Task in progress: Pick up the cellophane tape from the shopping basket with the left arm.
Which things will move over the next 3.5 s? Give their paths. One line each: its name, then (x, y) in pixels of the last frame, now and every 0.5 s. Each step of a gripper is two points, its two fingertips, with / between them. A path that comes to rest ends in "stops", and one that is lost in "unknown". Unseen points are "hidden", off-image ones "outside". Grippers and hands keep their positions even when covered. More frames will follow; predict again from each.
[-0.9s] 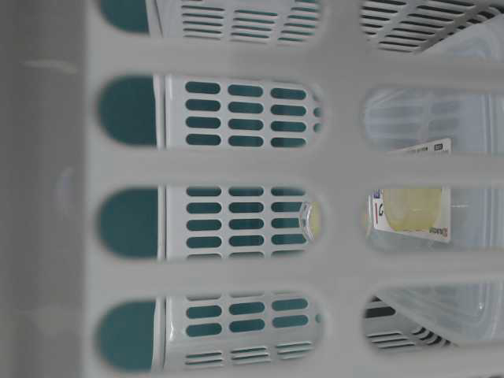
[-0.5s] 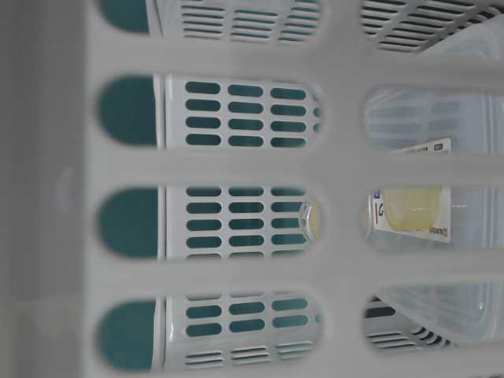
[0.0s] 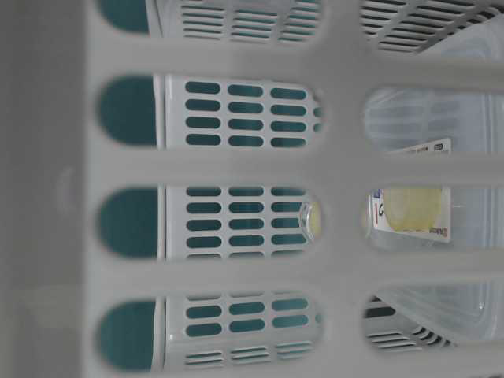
black robot gripper: outside (177, 238)/(174, 224) (289, 205)/(285, 188) (420, 195)/(405, 173) (454, 195)/(436, 180) outside outside outside

